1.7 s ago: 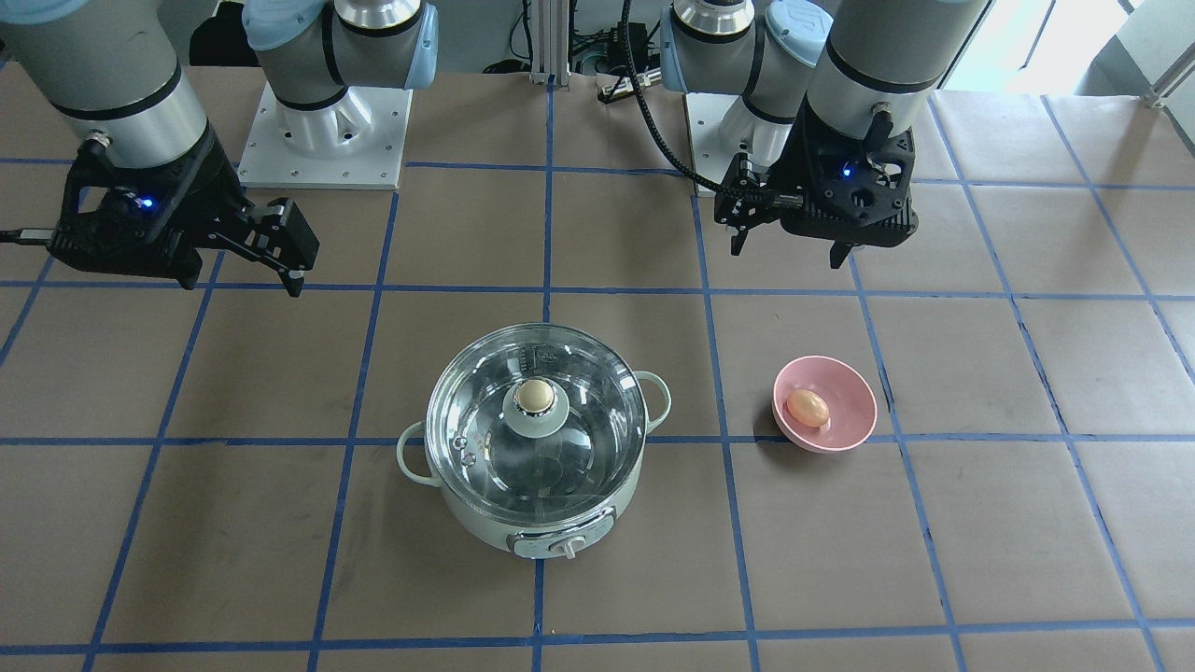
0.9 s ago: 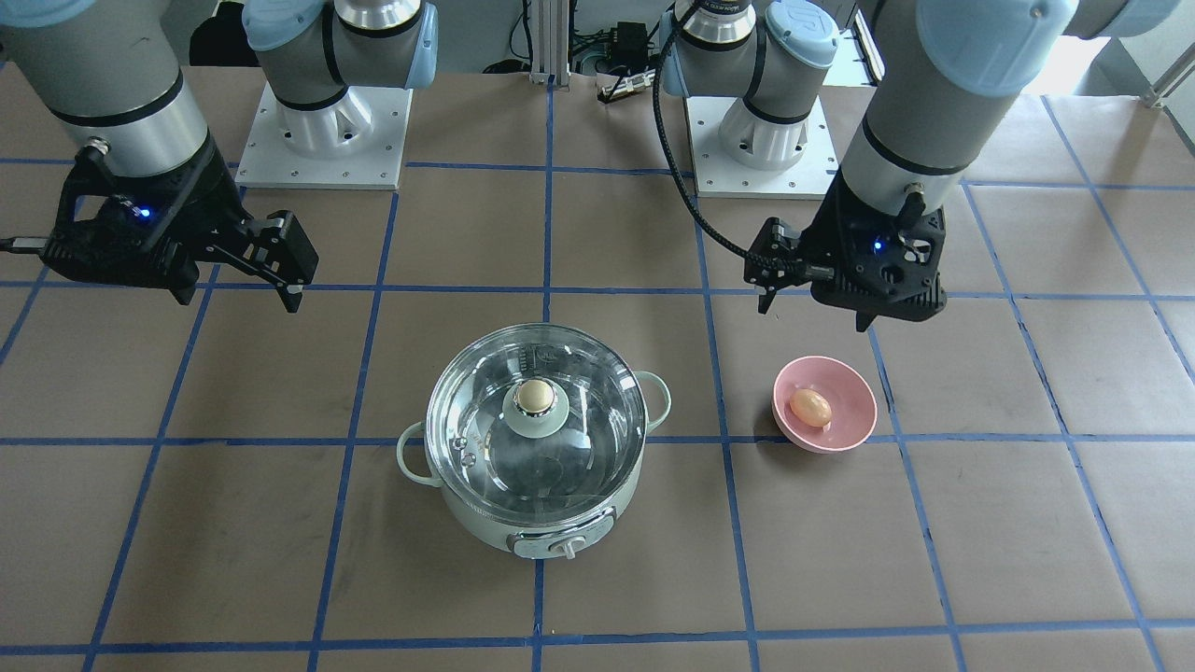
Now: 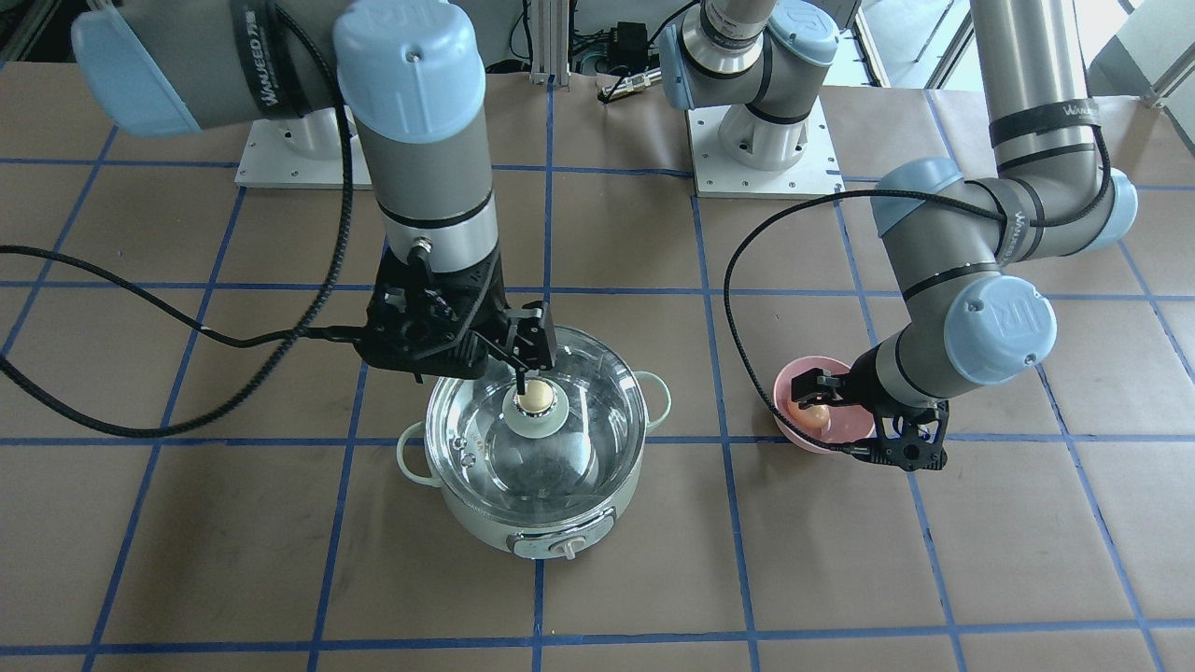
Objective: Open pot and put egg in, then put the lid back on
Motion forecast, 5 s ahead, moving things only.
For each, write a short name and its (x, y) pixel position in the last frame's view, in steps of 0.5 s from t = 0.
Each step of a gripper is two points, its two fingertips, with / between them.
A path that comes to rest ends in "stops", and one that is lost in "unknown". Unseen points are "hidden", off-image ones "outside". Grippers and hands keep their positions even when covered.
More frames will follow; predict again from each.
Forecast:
glass pot lid: (536, 422) (536, 422) (536, 422) (536, 422) (536, 422) (502, 399) (434, 357) (257, 329) (189, 323) (173, 323) (174, 323)
brown egg: (807, 407) (807, 407) (807, 407) (807, 407) (807, 407) (807, 407) (807, 407) (807, 407) (808, 394) (757, 392) (674, 403)
robot's left gripper: (872, 408)/(804, 402) (871, 399)/(808, 398) (863, 399)/(800, 402) (859, 407)/(796, 409) (854, 412)/(792, 412) (846, 412)/(787, 412) (835, 412)/(793, 412) (833, 413)/(800, 413) (843, 393)/(806, 391) (757, 394)/(715, 392) (606, 416)/(563, 417)
robot's right gripper: (515, 391)/(423, 379) (576, 421)/(490, 411) (576, 422)/(494, 411) (567, 422)/(504, 414) (558, 420)/(514, 415) (551, 407)/(506, 403) (461, 345)/(411, 342) (270, 308)/(213, 306) (184, 306)/(125, 308) stops

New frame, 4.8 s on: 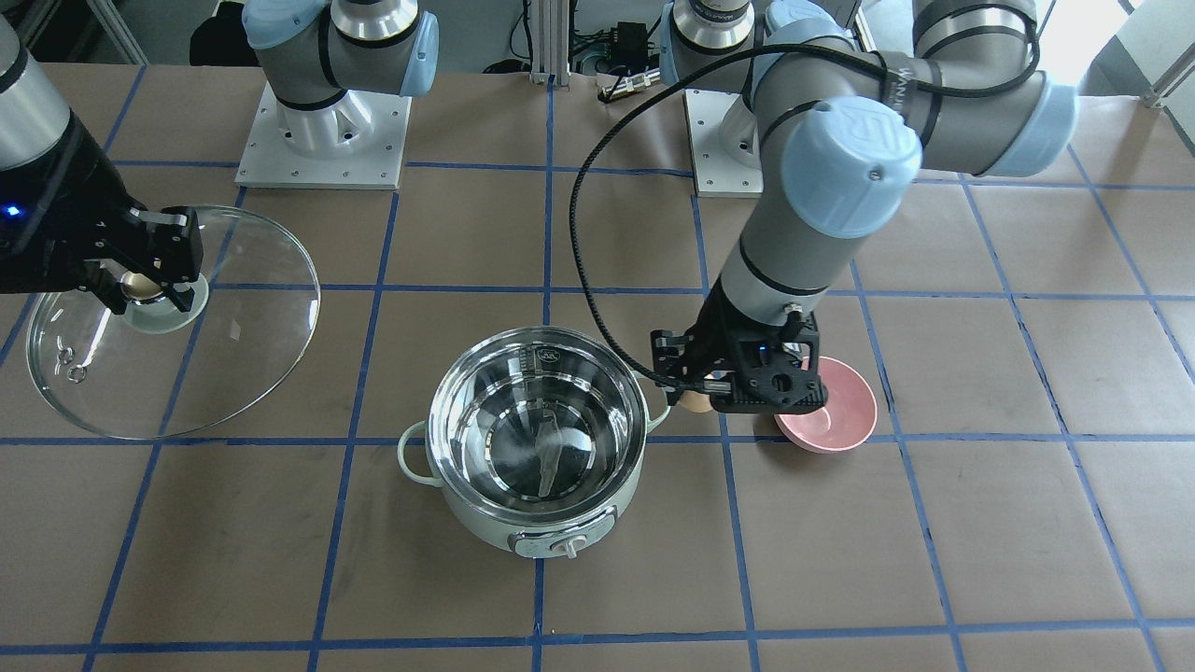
glass pot lid: (174, 323) (174, 323) (175, 323) (176, 323) (177, 323) (229, 319) (315, 333) (426, 361) (469, 378) (512, 395) (541, 409)
brown egg: (695, 398) (630, 413) (566, 428) (548, 434) stops
robot's left gripper: (646, 409)/(602, 409) (577, 437)/(536, 438) (573, 436)/(534, 438) (577, 434)/(529, 436) (601, 384)/(522, 382) (662, 275)/(577, 269) (735, 246)/(647, 238) (857, 265)/(766, 258) stops
robot's right gripper: (183, 306)/(124, 308) (184, 306)/(126, 308) (185, 306)/(127, 308) (185, 307)/(126, 309) (186, 306)/(127, 309) (214, 303)/(156, 304) (338, 319)/(284, 317) (457, 352)/(407, 348) (539, 378)/(493, 373) (558, 395)/(513, 390) (562, 402)/(518, 398)

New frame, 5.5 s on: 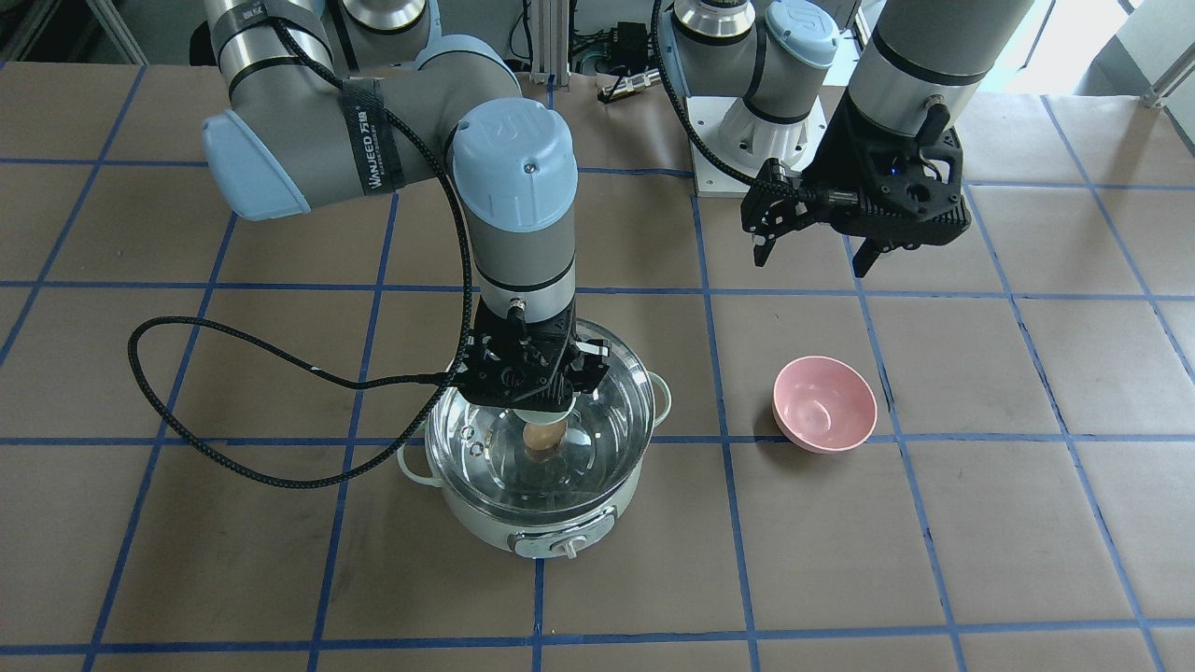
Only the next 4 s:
robot's right gripper: (563, 409)/(519, 404) (564, 414)/(520, 410) (563, 416)/(520, 412) (559, 418)/(515, 415) (556, 419)/(512, 415) (557, 422)/(513, 419) (564, 421)/(506, 417) (572, 394)/(488, 387) (496, 380)/(406, 371)

